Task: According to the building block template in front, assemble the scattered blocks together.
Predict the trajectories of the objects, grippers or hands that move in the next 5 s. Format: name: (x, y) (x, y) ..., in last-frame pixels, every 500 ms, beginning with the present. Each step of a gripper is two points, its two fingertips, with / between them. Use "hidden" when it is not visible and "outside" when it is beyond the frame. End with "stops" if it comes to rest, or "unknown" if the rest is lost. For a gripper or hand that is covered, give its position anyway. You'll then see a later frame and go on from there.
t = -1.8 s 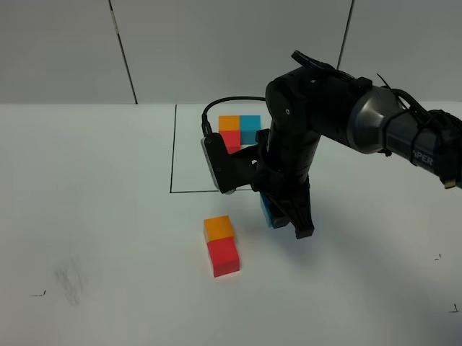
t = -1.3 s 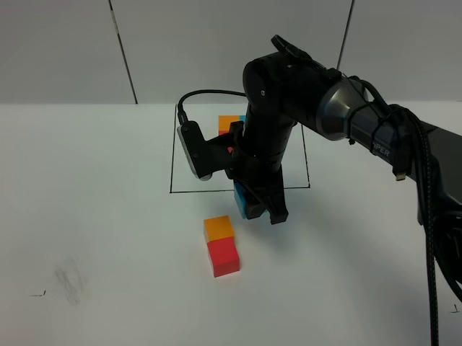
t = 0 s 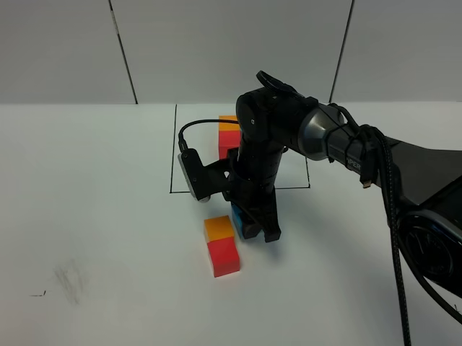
blue cube: (246, 220) (243, 223) (239, 227) stops
black robot gripper: (250, 235)/(243, 213) (246, 239)/(239, 216) (242, 242)/(235, 220) (241, 244)/(234, 221) (240, 244)/(233, 221) (238, 248)/(231, 219) (249, 247)/(242, 210) (259, 228)/(255, 192) (238, 205)/(284, 161) (226, 222)/(278, 183) (215, 239)/(272, 205)

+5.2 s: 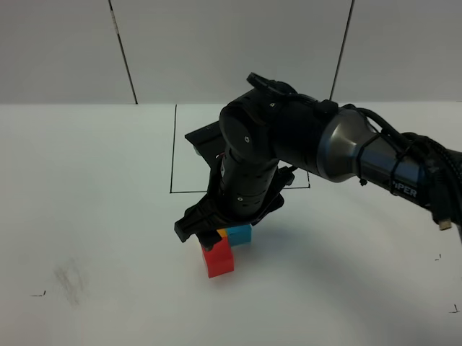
red cube: (217, 257) (217, 257) (217, 257) (217, 257) (219, 257) (221, 256) (224, 255) (228, 255) (233, 255) (240, 253) (248, 250)
black robot gripper: (210, 246)/(269, 213) (200, 256)/(262, 223) (194, 263)/(257, 230) (193, 267)/(255, 234) (197, 271)/(257, 239) (205, 269)/(248, 246) (209, 266)/(242, 250) (214, 265)/(247, 252) (218, 264)/(252, 253) (224, 261)/(259, 252) (232, 257)/(266, 250)

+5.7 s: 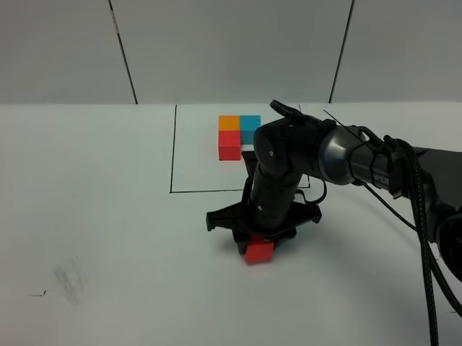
orange cube: hidden hidden hidden (245, 235) (245, 235) (245, 235) (247, 232) (252, 225) (246, 229) (241, 232) (236, 234)
red cube: (259, 245) (254, 250) (250, 255) (249, 257) (248, 257) (248, 256) (249, 253) (255, 246) (251, 250) (247, 254) (242, 257)
black robot gripper: (242, 251)/(276, 247) (236, 256)/(272, 251) (233, 262)/(268, 257) (232, 265)/(267, 260) (230, 265)/(266, 259) (230, 264)/(266, 259) (233, 262)/(267, 256) (240, 255)/(274, 249) (235, 259)/(269, 252) (231, 264)/(265, 255) (227, 266)/(260, 257)

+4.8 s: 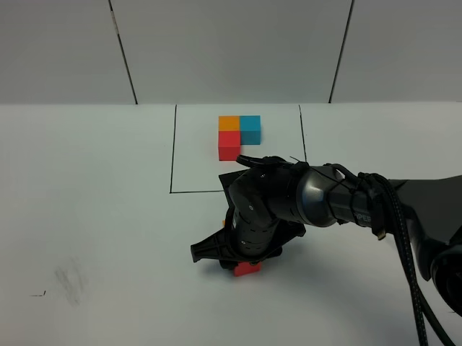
orange cube: (238, 234) (234, 235) (229, 235) (227, 235) hidden (227, 234) stops
red cube: (245, 257) (239, 257) (233, 257) stops
black robot gripper: (229, 267)/(263, 257) (223, 266)/(257, 258) (217, 265)/(251, 259) (217, 267)/(251, 258) (185, 272)/(268, 256) (203, 273)/(281, 246) (222, 265)/(298, 231) (241, 249)/(317, 213) (314, 214)/(371, 180) (450, 159)/(461, 136) outside

